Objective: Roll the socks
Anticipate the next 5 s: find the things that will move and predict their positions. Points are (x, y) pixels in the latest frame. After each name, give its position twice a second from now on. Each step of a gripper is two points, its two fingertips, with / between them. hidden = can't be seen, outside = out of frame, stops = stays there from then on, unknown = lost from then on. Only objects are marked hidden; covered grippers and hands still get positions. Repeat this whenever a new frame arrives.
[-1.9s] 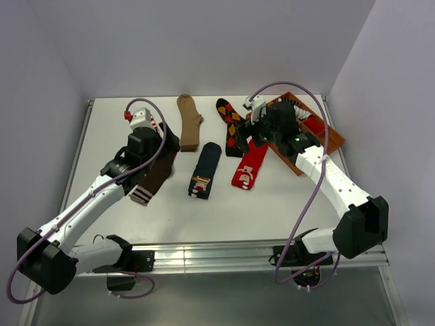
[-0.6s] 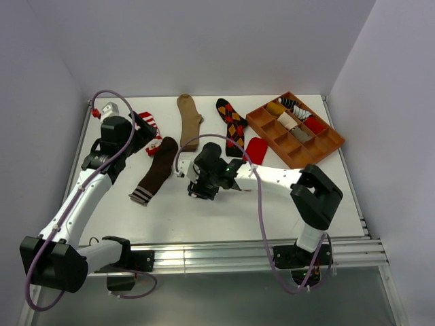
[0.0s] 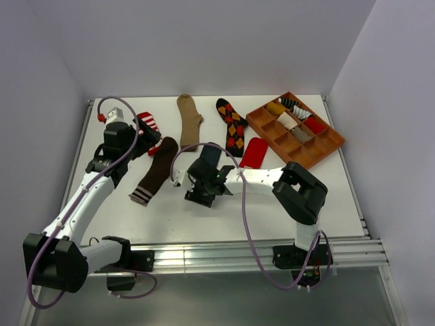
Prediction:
navy patterned sock: (205, 170) (205, 170) (207, 170) (209, 174) (211, 172) (214, 171) (215, 170) (215, 170) (215, 169) (213, 172) (209, 177)
robot's left gripper: (144, 144)/(158, 133) (149, 151)/(163, 141) (167, 166)/(180, 160) (187, 170)/(197, 168) (202, 179)/(211, 179) (207, 185)/(215, 186) (207, 187)/(215, 188) (207, 186)/(215, 187) (209, 186)/(215, 187) (214, 190)/(214, 190) (212, 194)/(212, 194)
robot's right gripper: (201, 204)/(204, 192) (202, 198)/(203, 194) (210, 191)/(210, 190) (212, 197)/(212, 197) (214, 193)/(215, 193) (217, 191)/(217, 191) (217, 189)/(217, 189) (218, 189)/(218, 189) (220, 187)/(220, 187) (221, 188)/(221, 188) (223, 177)/(227, 175)

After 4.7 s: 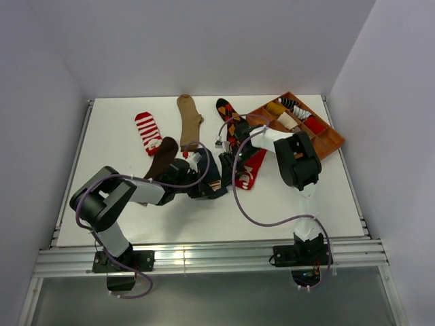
navy patterned sock: (211, 175) (207, 178) (204, 182) (203, 184) (203, 186) (202, 188) (202, 187) (203, 186) (206, 186) stops
robot's left gripper: (214, 193)/(215, 193) (210, 197)/(210, 197) (207, 203)/(208, 203) (206, 208)/(206, 208) (205, 211)/(205, 211) (203, 212)/(204, 212) (198, 206)/(201, 203) (191, 195)/(195, 192) (195, 188)/(200, 186) (203, 198)/(209, 197) (207, 198)/(209, 198)
robot's right gripper: (222, 186)/(225, 185) (228, 173)/(232, 168) (227, 204)/(227, 193) (218, 216)/(215, 204) (215, 217)/(212, 208) (211, 214)/(210, 210) (208, 205)/(207, 203) (207, 202)/(207, 201) (213, 201)/(213, 201) stops

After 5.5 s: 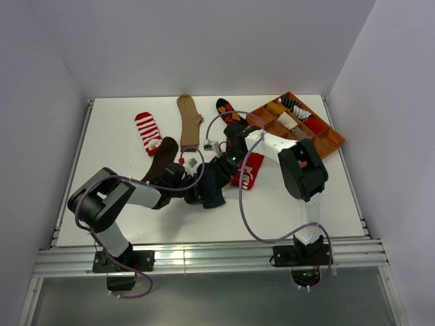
navy patterned sock: (210, 185) (207, 188) (204, 191) stops
robot's left gripper: (212, 199)/(212, 199) (208, 202)/(208, 202) (205, 206)/(205, 206) (205, 207)/(205, 207) (205, 206)/(205, 206) (202, 202)/(203, 200) (194, 196)/(197, 193) (189, 200)/(195, 198) (192, 192)/(200, 192) (202, 197)/(209, 198) (205, 198)/(210, 199)
robot's right gripper: (217, 189)/(220, 185) (233, 185)/(236, 176) (218, 215)/(216, 202) (212, 218)/(210, 207) (209, 209)/(208, 206) (211, 202)/(210, 200) (212, 207)/(211, 205) stops

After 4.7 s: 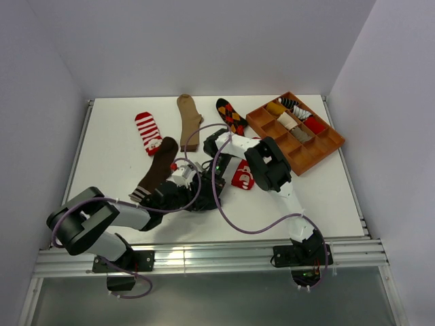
navy patterned sock: (206, 192) (206, 192) (206, 192) (207, 192) (206, 194) (206, 196) (206, 197) (206, 198) (206, 198) (209, 199) (210, 200)
robot's left gripper: (203, 198)/(210, 199) (205, 199)/(210, 200) (207, 200)/(208, 201) (209, 199)/(210, 199) (206, 200)/(206, 200) (206, 205)/(206, 205) (206, 209)/(207, 208) (206, 210)/(206, 209) (205, 209)/(205, 209) (200, 204)/(204, 201) (193, 194)/(197, 192)
robot's right gripper: (212, 205)/(213, 204) (212, 205)/(213, 204) (212, 204)/(213, 204) (213, 200)/(215, 197) (227, 177)/(230, 173) (226, 197)/(227, 185) (214, 215)/(211, 201) (213, 220)/(210, 209) (210, 214)/(209, 211) (211, 212)/(210, 209) (216, 211)/(215, 209)

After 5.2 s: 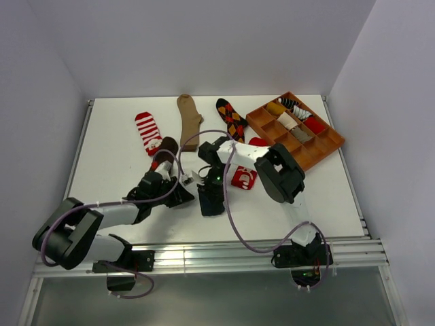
robot's left gripper: (190, 198)/(193, 196) (199, 200)/(204, 201) (206, 199)/(212, 200) (205, 197)/(213, 199) (209, 197)/(214, 199) (210, 199)/(214, 201) (212, 201)/(214, 202) stops
robot's right gripper: (215, 211)/(215, 209) (213, 208)/(213, 207) (214, 206)/(214, 205) (214, 204)/(215, 203) (215, 204)/(216, 203) (217, 205)/(217, 204) (219, 206)/(219, 205) (220, 200)/(222, 195) (233, 182)/(237, 175) (237, 190)/(238, 179) (227, 205)/(225, 192)

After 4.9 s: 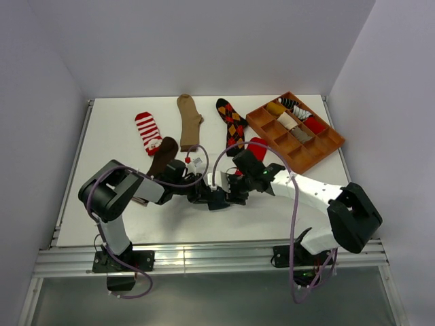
robot's left gripper: (215, 202)/(215, 202) (215, 203)/(216, 202) (215, 203)/(216, 203) (210, 201)/(211, 200) (201, 200)/(206, 198) (200, 195)/(206, 195) (209, 196)/(216, 197) (212, 198)/(217, 200) (215, 200)/(216, 200) (220, 199)/(220, 199) (224, 196)/(224, 196)
robot's right gripper: (228, 203)/(227, 190) (225, 213)/(222, 201) (224, 205)/(223, 202) (221, 205)/(220, 202) (222, 207)/(222, 204) (222, 207)/(222, 205) (221, 207)/(222, 205) (221, 206)/(222, 205) (222, 206)/(223, 205) (224, 206)/(227, 202) (227, 200)/(231, 196)

